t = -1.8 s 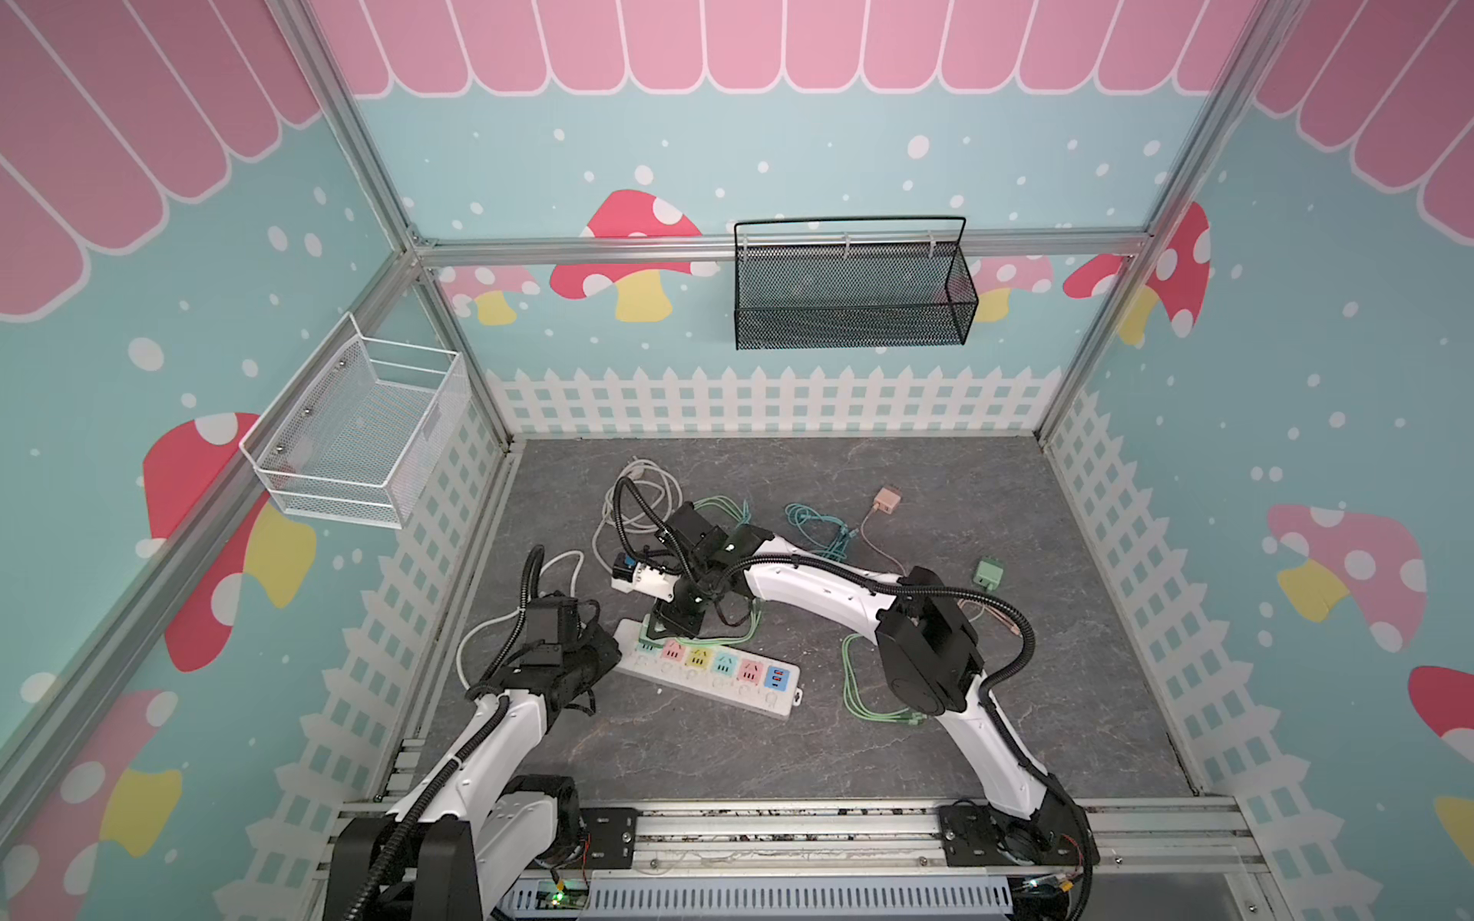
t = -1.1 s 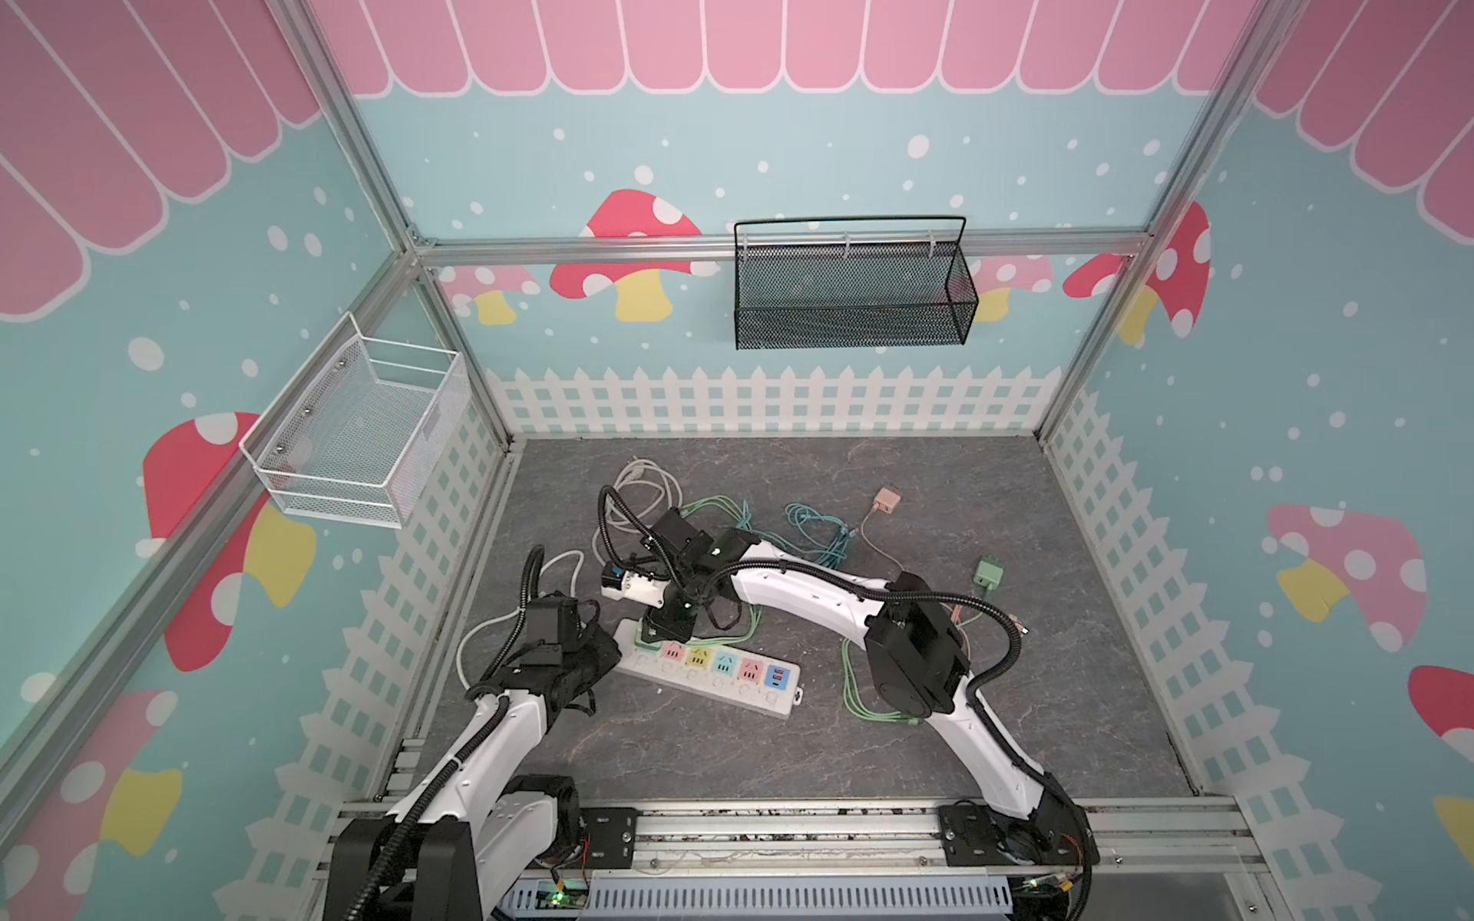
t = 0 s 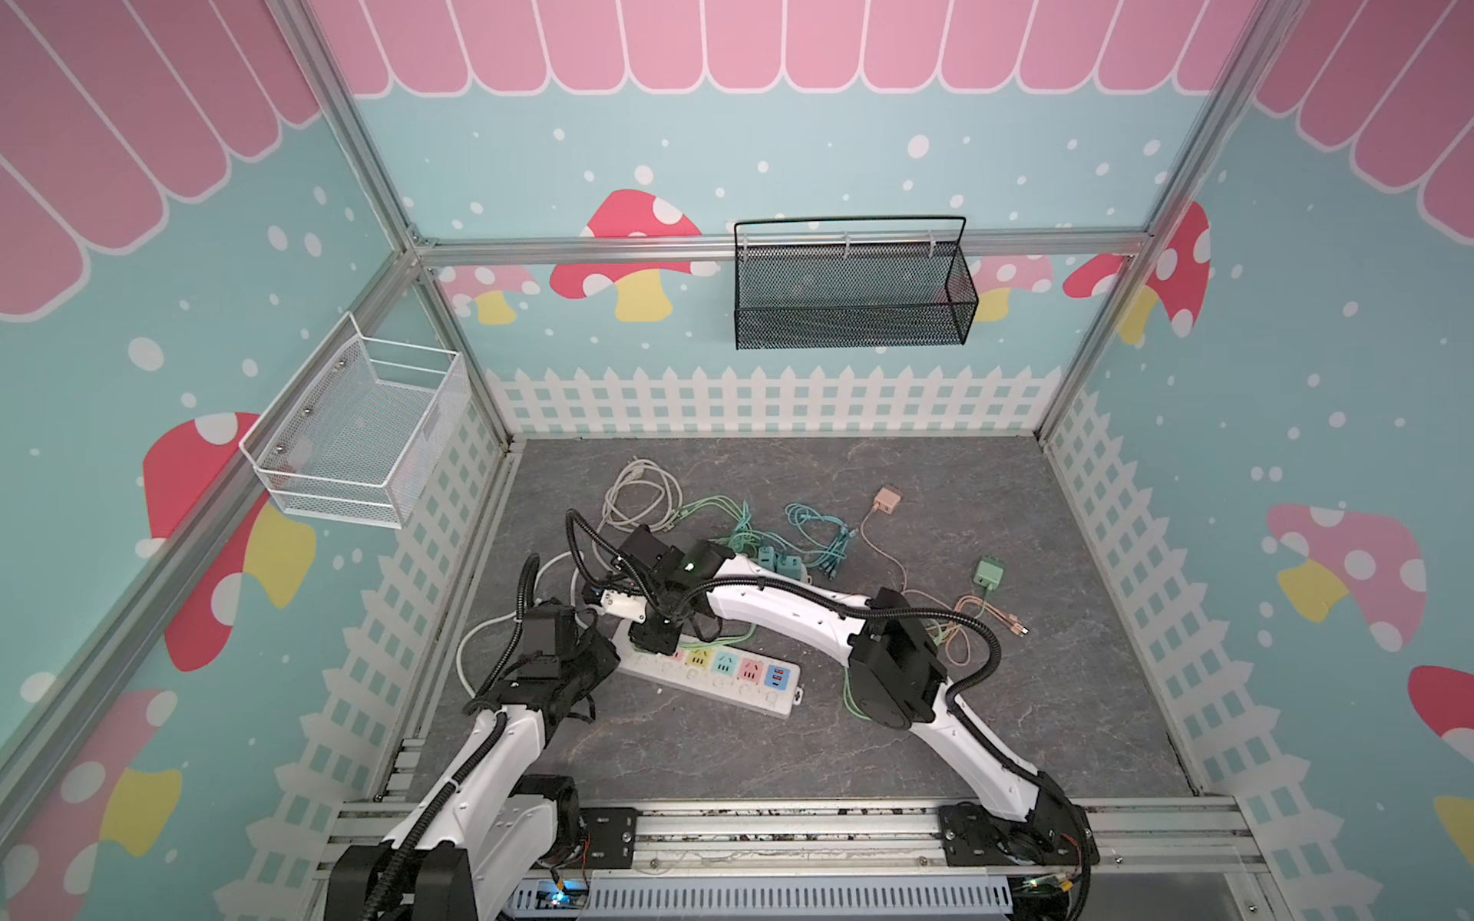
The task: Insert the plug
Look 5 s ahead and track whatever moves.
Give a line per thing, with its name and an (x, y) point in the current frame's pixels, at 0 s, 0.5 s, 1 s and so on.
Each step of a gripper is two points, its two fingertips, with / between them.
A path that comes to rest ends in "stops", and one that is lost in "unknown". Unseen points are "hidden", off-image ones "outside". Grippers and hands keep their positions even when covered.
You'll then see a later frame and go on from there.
robot's left gripper: (603, 656)/(613, 647) (603, 660)/(613, 651) (603, 660)/(613, 651) (603, 660)/(613, 651) (603, 660)/(613, 651) (598, 635)/(613, 622) (590, 623)/(607, 607) stops
robot's right gripper: (642, 643)/(646, 628) (640, 643)/(645, 629) (639, 652)/(649, 629) (632, 663)/(651, 624) (663, 687)/(677, 655) (694, 664)/(704, 641) (689, 653)/(699, 632) (692, 655)/(700, 637) (691, 640)/(693, 635) (698, 631)/(702, 624) (702, 628)/(718, 601)

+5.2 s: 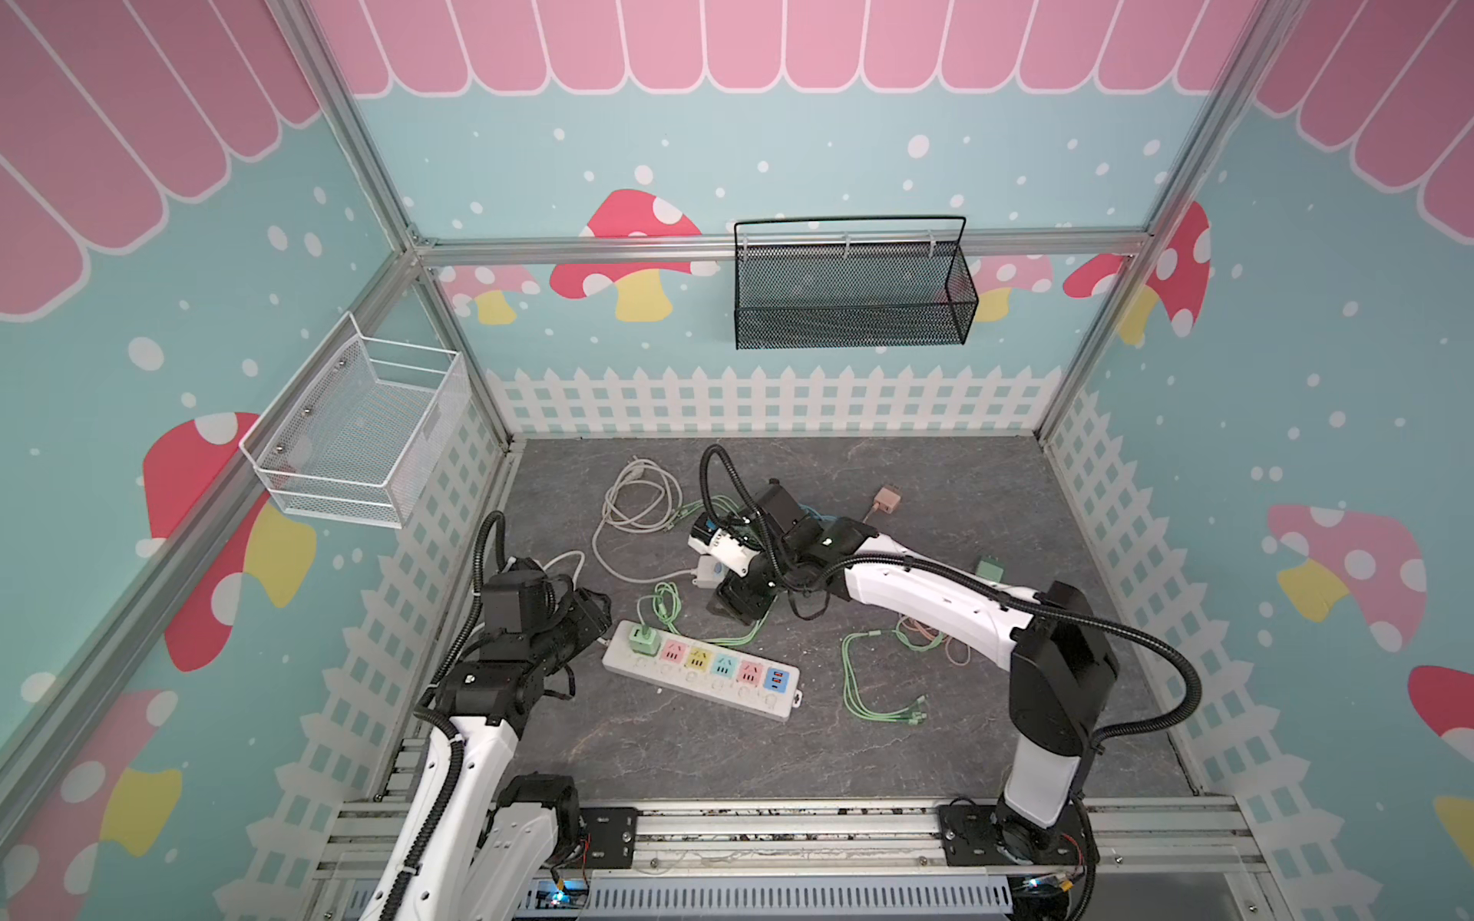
green charger plug: (988, 573) hidden hidden hidden hidden hidden hidden (922, 514) (836, 518) (774, 539) (758, 548)
robot's left gripper: (580, 622)/(606, 600) (583, 622)/(619, 597) (591, 618)/(627, 594) (597, 616)/(633, 593) (600, 596)/(636, 577) (600, 600)/(637, 582) (608, 592)/(644, 574) (636, 556)/(661, 540) (683, 548)/(701, 534) (730, 548)/(752, 539) (743, 547)/(759, 542)
robot's right gripper: (711, 608)/(732, 576) (819, 545)/(858, 529) (932, 555)/(978, 560) (976, 564)/(1019, 580) (970, 574)/(1003, 587) (975, 572)/(997, 581) (966, 559)/(987, 564) (903, 517)/(924, 510) (827, 533)/(841, 515) (766, 554)/(775, 530) (748, 567)/(756, 541)

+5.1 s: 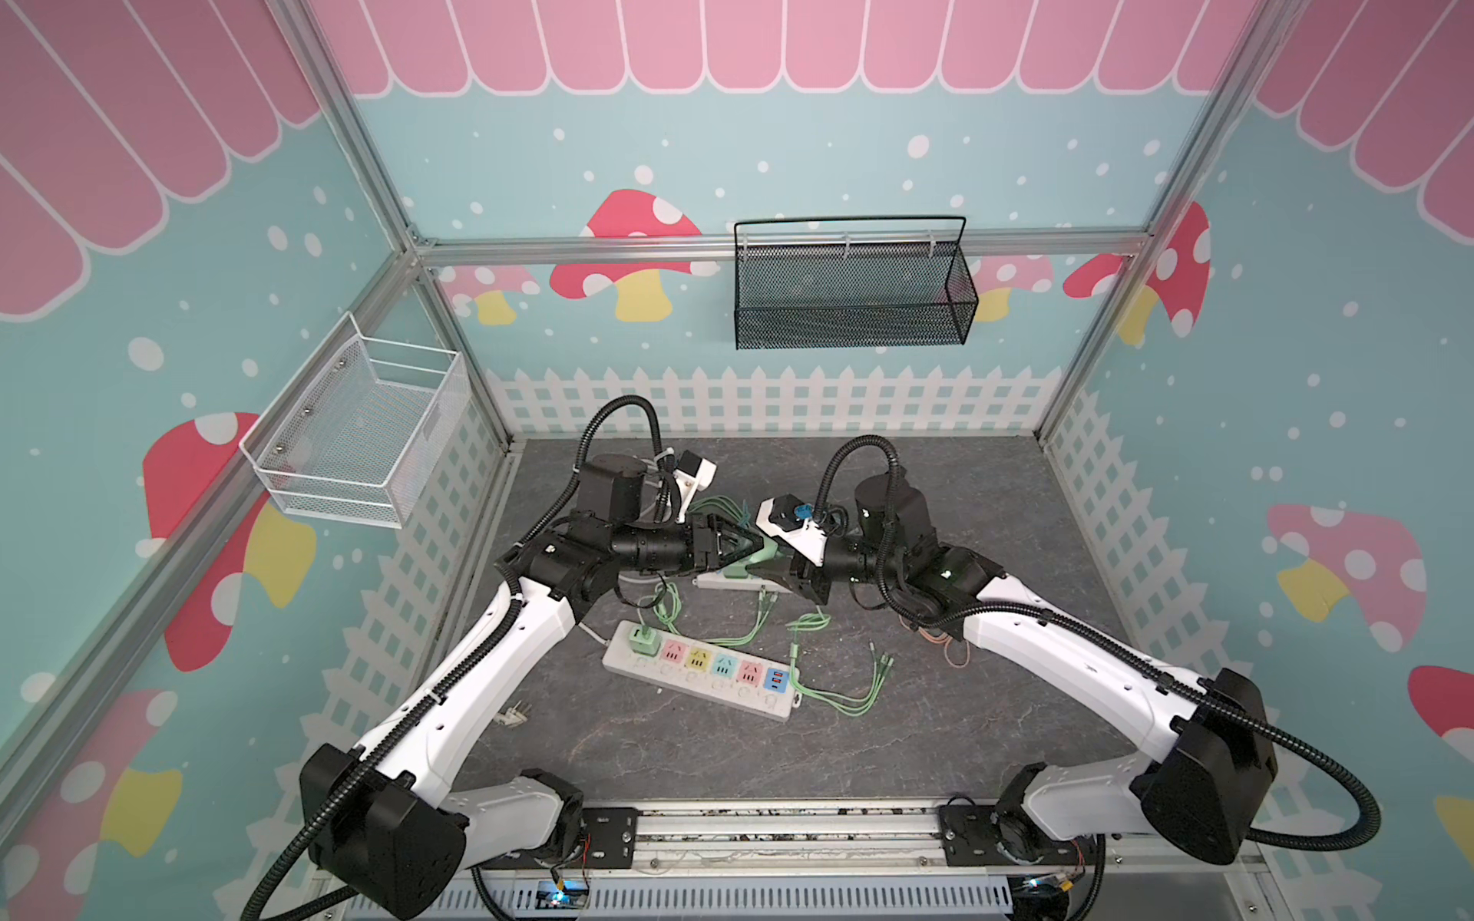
green charger plug: (755, 550) (755, 553) (744, 534) (741, 519) (740, 506) (741, 503) (739, 500) (741, 500) (742, 509) (742, 527) (734, 578)
robot's left gripper: (747, 549)/(761, 544) (746, 549)/(754, 546) (736, 530)/(744, 529) (732, 508)/(740, 508) (734, 506)/(740, 509) (735, 506)/(739, 510) (735, 504)/(738, 509) (737, 503)/(741, 509) (717, 517)/(732, 528) (647, 563)/(676, 562) (597, 627)/(622, 612)
robot's right gripper: (748, 566)/(756, 540) (749, 577)/(762, 539) (776, 572)/(801, 530) (764, 560)/(776, 534) (754, 540)/(757, 519) (752, 523)/(751, 507) (749, 515)/(747, 502) (748, 513)/(746, 504) (743, 522)/(743, 514) (748, 530)/(753, 522) (743, 589)/(749, 581)

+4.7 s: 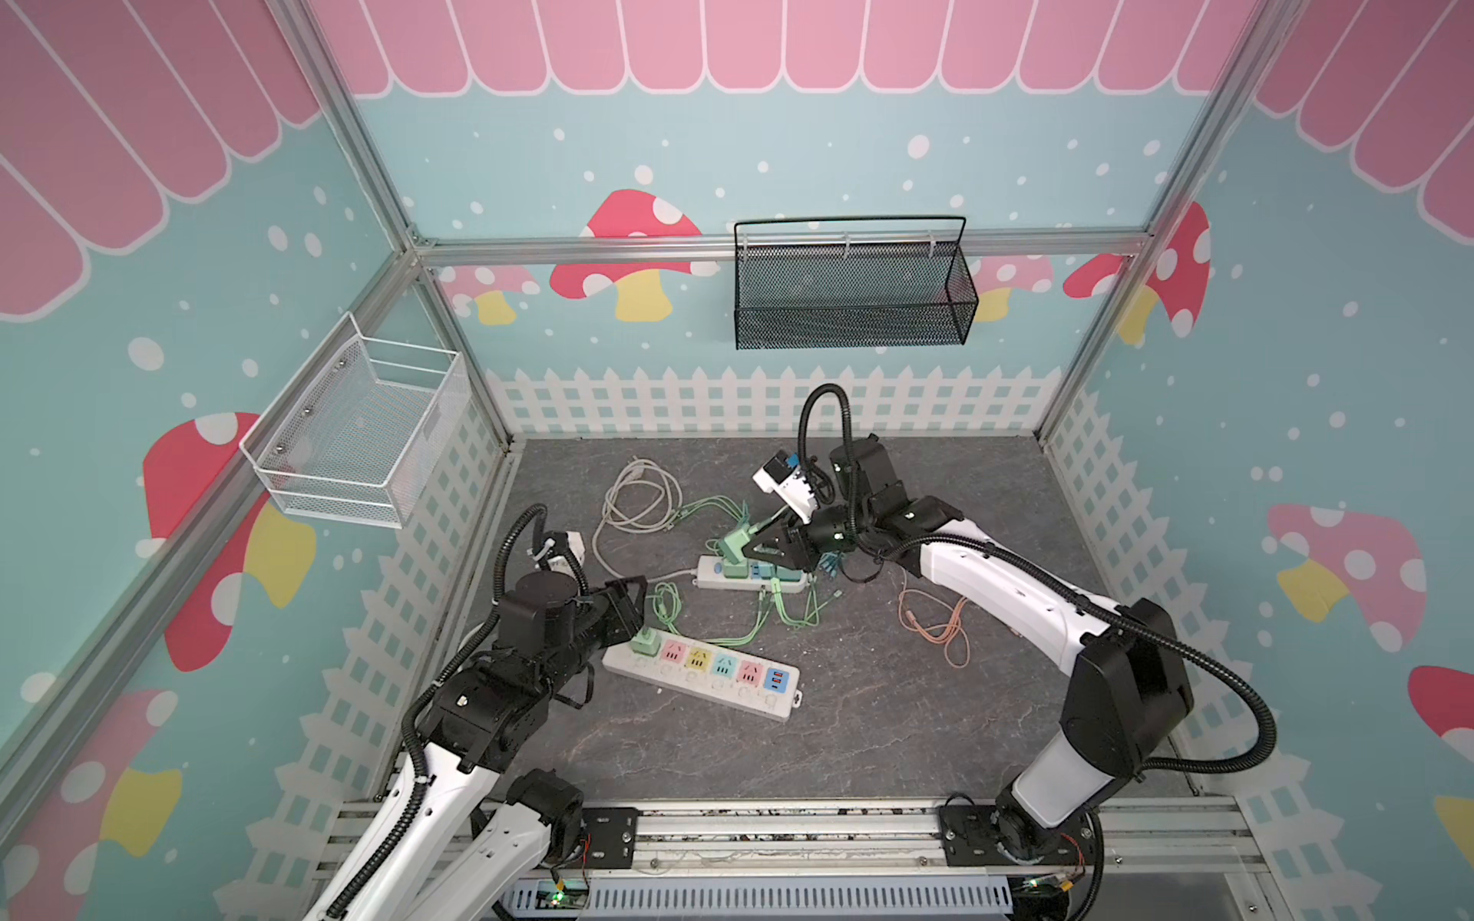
green charger plug: (739, 546) (729, 594) (714, 615) (705, 637) (701, 646) (698, 650) (696, 653) hidden hidden hidden hidden
robot's left gripper: (612, 592)/(643, 582) (598, 655)/(620, 640) (605, 671)/(618, 661) (604, 664)/(615, 656) (606, 665)/(616, 658) (608, 660)/(616, 654) (609, 659)/(617, 653) (609, 659)/(617, 653) (613, 661)/(621, 655) (602, 666)/(617, 654) (599, 661)/(615, 647)
robot's right gripper: (745, 550)/(751, 542) (733, 602)/(739, 593) (715, 626)/(721, 616) (705, 641)/(711, 630) (705, 651)/(711, 639) (703, 655)/(709, 643) (701, 659)/(707, 645) (700, 661)/(706, 647) (700, 662)/(706, 648) (698, 665)/(707, 646) (700, 676)/(716, 645)

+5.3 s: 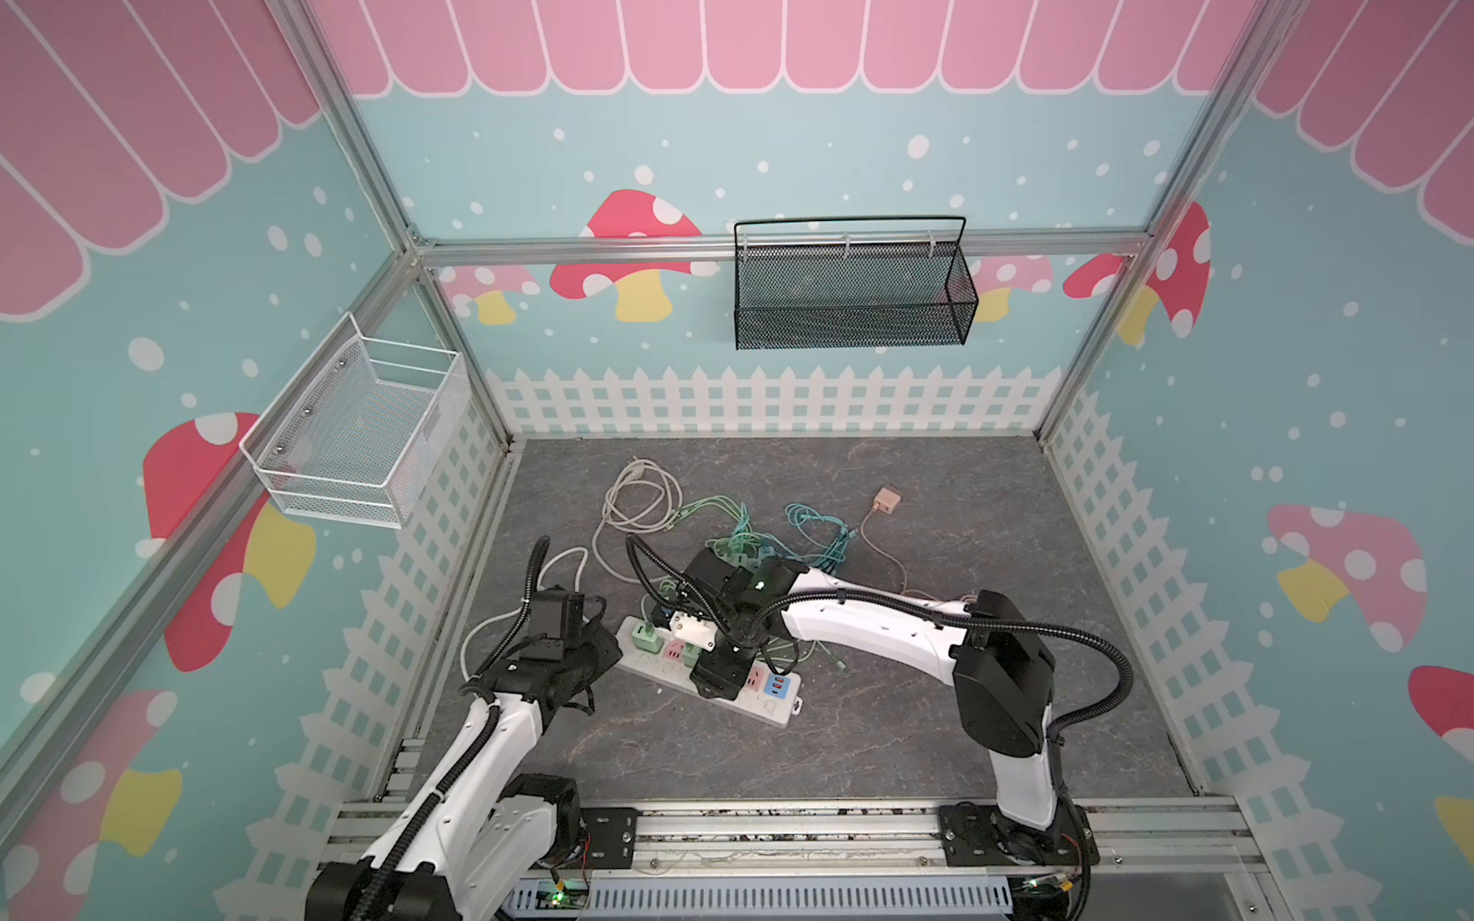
pink charger plug: (884, 500) (884, 500) hidden hidden hidden hidden hidden hidden (868, 467) (824, 472) (771, 494)
robot's left gripper: (595, 656)/(613, 640) (594, 636)/(615, 619) (591, 629)/(616, 610) (598, 624)/(635, 598) (602, 616)/(640, 592) (603, 614)/(640, 591) (602, 614)/(640, 591) (602, 613)/(639, 590) (605, 612)/(642, 589) (637, 581)/(666, 562) (681, 559)/(707, 550)
robot's right gripper: (705, 692)/(722, 655) (706, 727)/(715, 688) (718, 626)/(729, 592) (831, 506)/(868, 503) (859, 509)/(898, 519) (870, 489)/(907, 502) (866, 488)/(897, 499) (867, 493)/(889, 500) (865, 487)/(883, 488) (823, 463)/(839, 455) (762, 508)/(773, 489)

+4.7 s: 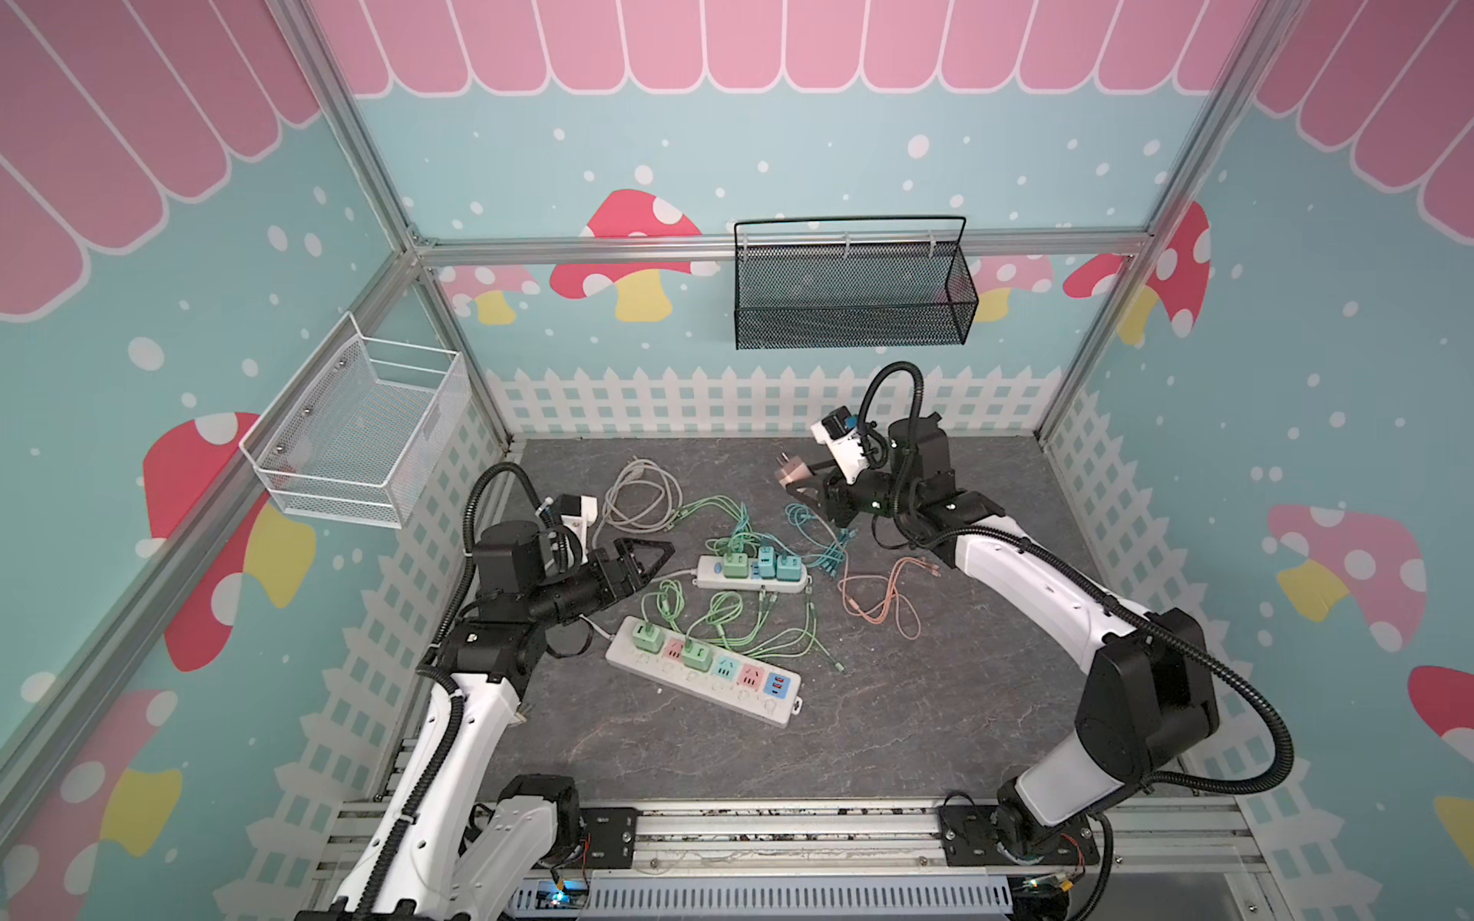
pink charger plug: (795, 474) (755, 507) (742, 536) (737, 549) (734, 549) (732, 541) (723, 516) stops
robot's left gripper: (644, 566)/(671, 549) (694, 554)/(719, 548) (718, 551)/(736, 547) (729, 549)/(737, 547) (727, 546)/(735, 544) (724, 536)/(732, 535) (716, 512)/(722, 514) (712, 515)/(717, 518) stops
robot's right gripper: (789, 486)/(803, 473) (752, 525)/(760, 504) (733, 560)/(739, 536) (730, 566)/(737, 541) (730, 568)/(746, 529) (748, 612)/(762, 570) (736, 592)/(751, 560) (735, 552)/(744, 534) (729, 538)/(730, 527) stops

